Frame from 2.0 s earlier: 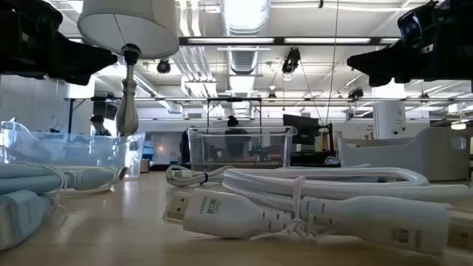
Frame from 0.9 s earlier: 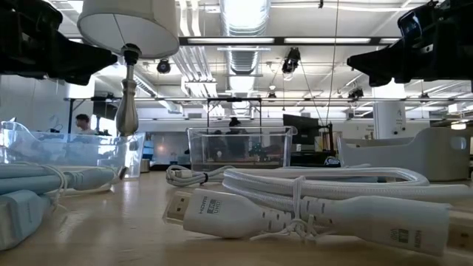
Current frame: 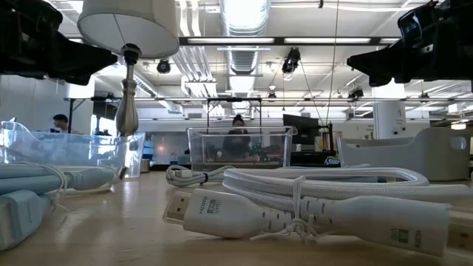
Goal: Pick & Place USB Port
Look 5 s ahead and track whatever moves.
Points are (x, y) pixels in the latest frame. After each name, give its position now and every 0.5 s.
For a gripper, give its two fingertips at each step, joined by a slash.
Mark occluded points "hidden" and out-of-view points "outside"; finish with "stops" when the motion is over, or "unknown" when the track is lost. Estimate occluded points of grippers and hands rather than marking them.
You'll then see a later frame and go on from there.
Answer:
robot's left gripper: (114, 69)/(109, 66) (114, 69)/(109, 66) (114, 69)/(109, 66) (114, 69)/(109, 66) (114, 69)/(109, 66) (114, 69)/(109, 66) (114, 69)/(109, 66) (114, 62)/(109, 59) (114, 48)/(109, 42) (122, 49)/(114, 41) (127, 41)/(116, 31)
robot's right gripper: (348, 61)/(347, 61) (348, 60)/(347, 61) (348, 61)/(347, 61) (348, 61)/(347, 61) (348, 61)/(347, 62) (348, 61)/(347, 61) (348, 61)/(347, 62) (348, 60)/(347, 61) (349, 45)/(347, 47) (345, 4)/(343, 8) (290, 40)/(288, 47)

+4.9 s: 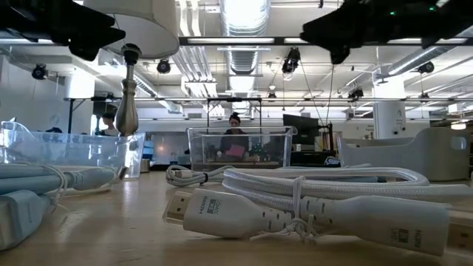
coiled light blue cable: (49, 197) (49, 197) (49, 197) (49, 197) (49, 197) (45, 162) (64, 93) (93, 75) (81, 90) (76, 125) (78, 134)
robot's left gripper: (127, 43)/(117, 33) (131, 52)/(115, 39) (110, 60)/(75, 39) (87, 121)/(36, 101) (74, 187)/(16, 182) (42, 189)/(22, 188) (116, 77)/(106, 71) (118, 61)/(117, 60) (87, 72)/(89, 73) (74, 103)/(77, 105) (75, 109)/(79, 112)
robot's right gripper: (299, 31)/(297, 38) (280, 82)/(280, 87) (273, 90)/(273, 94) (273, 90)/(273, 94) (273, 90)/(273, 93) (274, 87)/(273, 90) stops

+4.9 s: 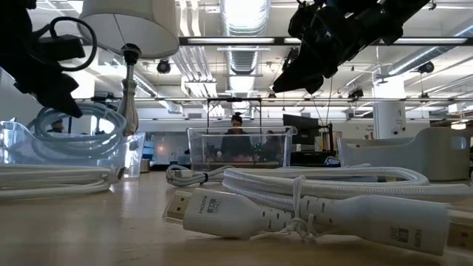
coiled light blue cable: (77, 132) (81, 146) stops
coiled light blue cable: (336, 176) (336, 176) (336, 176) (336, 176) (332, 171) (329, 167) (331, 171) (335, 176) (337, 175) (292, 137) (252, 104)
robot's left gripper: (75, 108)/(78, 111) (76, 109)/(83, 115) (94, 89)/(101, 95) (137, 74)/(139, 76) (159, 73)/(155, 68) (163, 91)/(161, 86) (162, 93)/(159, 89) (161, 94)/(159, 90) (161, 94)/(159, 89) (161, 95)/(161, 86) (189, 54)/(194, 40)
robot's right gripper: (274, 86)/(273, 89) (274, 86)/(273, 89) (275, 87)/(275, 91) (282, 114)/(281, 119) (310, 149)/(310, 150) (313, 180)/(313, 179) (302, 165)/(302, 165) (312, 172)/(311, 171) (316, 184)/(315, 182) (300, 165)/(300, 164) (249, 92)/(250, 92)

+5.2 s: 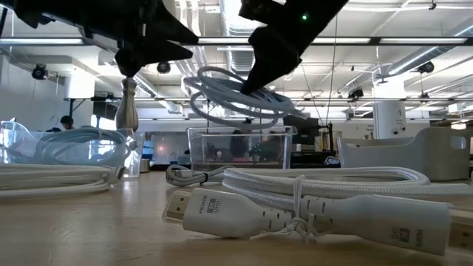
coiled light blue cable: (242, 98) (222, 115) (211, 122) (205, 123) (202, 123) (183, 99) (136, 92) (92, 111) (71, 125) (67, 131) (65, 136)
robot's left gripper: (191, 53)/(197, 41) (200, 80)/(206, 70) (190, 104)/(196, 99) (191, 106)/(194, 104) (191, 108)/(192, 107) (174, 81)/(175, 80) (126, 71)/(127, 71) (86, 97)/(86, 97) (67, 120)/(67, 120) (60, 134)/(62, 135) (76, 105)/(79, 105)
robot's right gripper: (245, 93)/(245, 92) (222, 101)/(222, 100) (218, 94)/(219, 94) (213, 86)/(214, 86) (213, 85)/(217, 82) (229, 41)/(232, 41) (233, 45)/(235, 45) stops

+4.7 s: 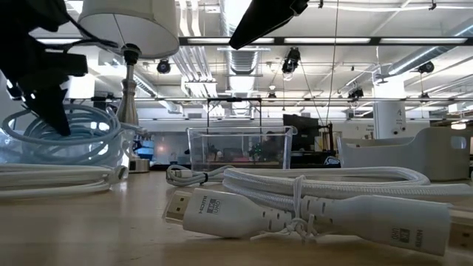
coiled light blue cable: hidden hidden hidden hidden hidden hidden hidden hidden (433, 41) (312, 57) (281, 63)
robot's left gripper: (64, 128)/(67, 128) (84, 94)/(88, 93) (144, 57)/(144, 51) (155, 68)/(155, 65) (166, 57)/(166, 54) (166, 57)/(166, 54) (166, 57)/(166, 54) (166, 57)/(166, 54) (167, 54)/(169, 50) (182, 42)/(181, 30) (209, 47)/(210, 33)
robot's right gripper: (233, 46)/(235, 47) (233, 46)/(235, 47) (299, 72)/(297, 76) outside/(464, 110) outside outside outside outside (457, 68)/(457, 68) (318, 42)/(318, 42) (283, 52)/(283, 52)

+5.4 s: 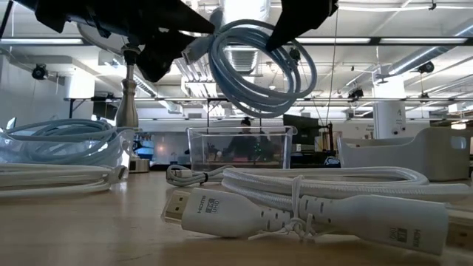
coiled light blue cable: (256, 67) (244, 76) (231, 85) (219, 94) (157, 98) (95, 102) (65, 120) (61, 123) (61, 124) (61, 128) (60, 132)
robot's left gripper: (213, 50)/(214, 34) (218, 52)/(220, 39) (217, 56)/(218, 52) (199, 74)/(200, 71) (155, 54)/(155, 50) (89, 73)/(88, 69) (58, 99)/(58, 97) (51, 106)/(51, 103) (57, 106)/(56, 103) (85, 67)/(87, 63) (119, 80)/(118, 74)
robot's right gripper: (269, 47)/(269, 47) (261, 43)/(261, 43) (255, 45)/(259, 44) (254, 40)/(262, 41) (254, 40)/(262, 41) (255, 41)/(262, 41) (255, 42)/(262, 42) (258, 48)/(265, 47) (259, 51)/(266, 50) (259, 51)/(266, 50) (265, 63)/(269, 68)

